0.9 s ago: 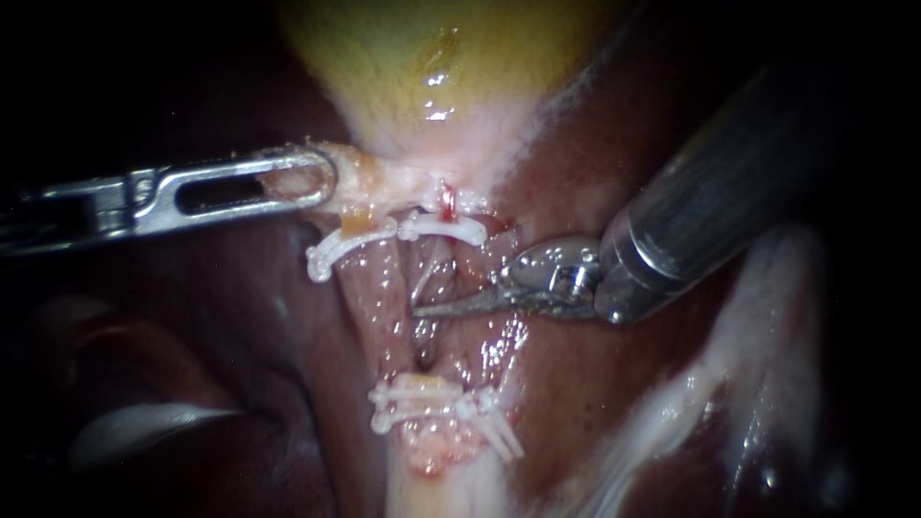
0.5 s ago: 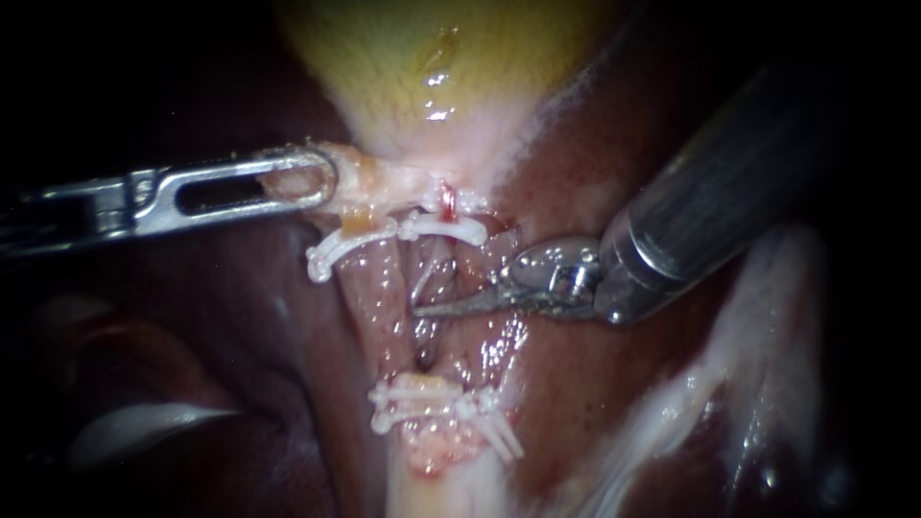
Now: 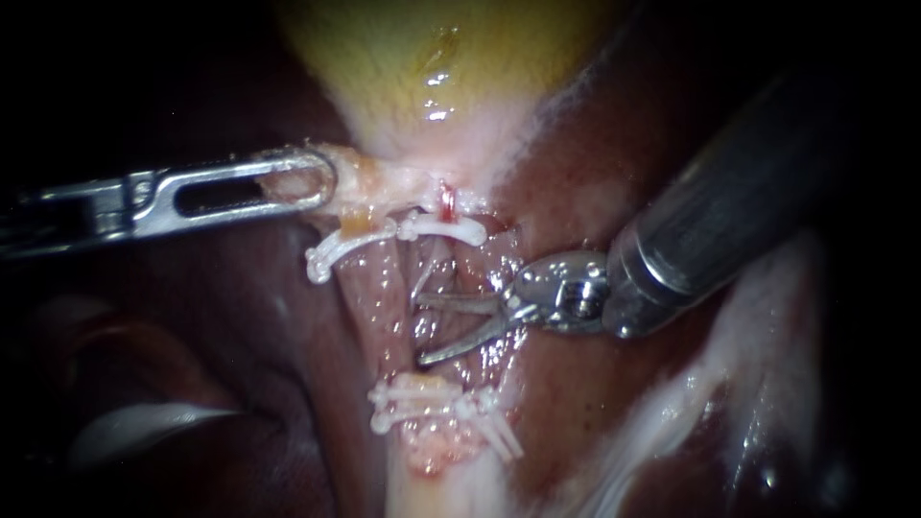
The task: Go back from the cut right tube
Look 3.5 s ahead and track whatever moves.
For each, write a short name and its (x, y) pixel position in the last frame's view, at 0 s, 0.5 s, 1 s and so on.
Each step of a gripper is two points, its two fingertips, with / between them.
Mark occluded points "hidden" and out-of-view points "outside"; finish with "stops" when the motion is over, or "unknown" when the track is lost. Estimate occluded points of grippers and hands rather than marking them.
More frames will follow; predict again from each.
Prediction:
pale gallbladder neck tissue: (371, 184) (371, 184) (371, 184) (371, 184) (371, 184) (384, 187) (415, 201) (427, 207)
white surgical clip: (347, 246) (347, 246) (347, 246) (347, 246) (347, 246) (359, 250) (391, 264) (407, 272)
white surgical clip: (442, 229) (442, 229) (442, 229) (442, 229) (442, 229) (449, 230) (463, 235) (469, 237)
left gripper: (334, 174)/(328, 167) (332, 174)/(327, 167) (332, 174)/(327, 167) (332, 174)/(327, 167) (334, 174)/(328, 167) (353, 179)/(347, 171) (402, 195)/(397, 188) (423, 197)/(417, 190)
right gripper: (419, 298)/(422, 361) (423, 298)/(424, 363) (475, 274)/(478, 351) (546, 263)/(551, 344) (578, 261)/(584, 342) (583, 261)/(589, 343) stops

